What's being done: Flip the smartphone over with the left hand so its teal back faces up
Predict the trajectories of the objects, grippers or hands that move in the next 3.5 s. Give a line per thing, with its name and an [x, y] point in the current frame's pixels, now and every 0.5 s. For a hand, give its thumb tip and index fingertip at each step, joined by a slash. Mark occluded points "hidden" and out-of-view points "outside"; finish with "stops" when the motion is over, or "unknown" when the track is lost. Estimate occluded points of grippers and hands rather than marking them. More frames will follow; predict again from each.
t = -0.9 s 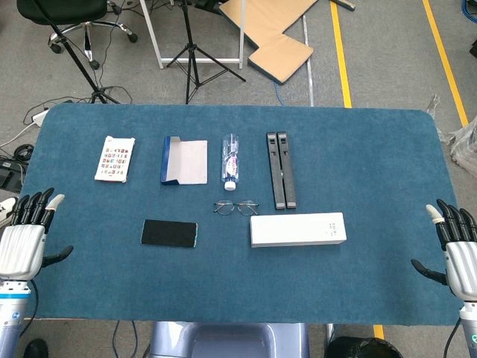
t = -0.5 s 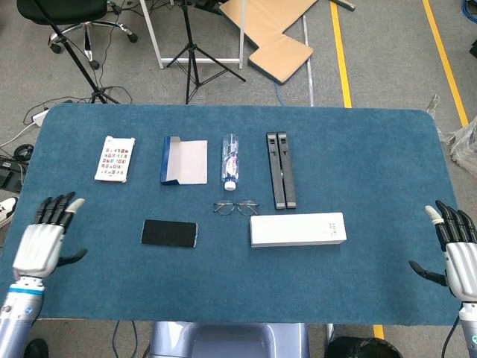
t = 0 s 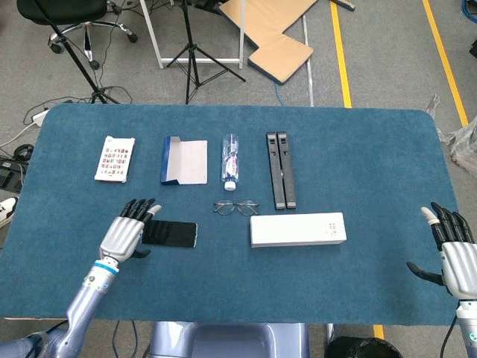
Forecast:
teal smartphone: [169, 233] [169, 233] [170, 233] [169, 233] [167, 239] [162, 244] [164, 232] [165, 227]
left hand: [149, 251]/[160, 207] [167, 250]/[178, 210] [172, 247]/[183, 211] [170, 248]/[182, 218] [164, 253]/[180, 227] [160, 254]/[174, 236] [169, 229]/[182, 204] [128, 226]/[132, 184]

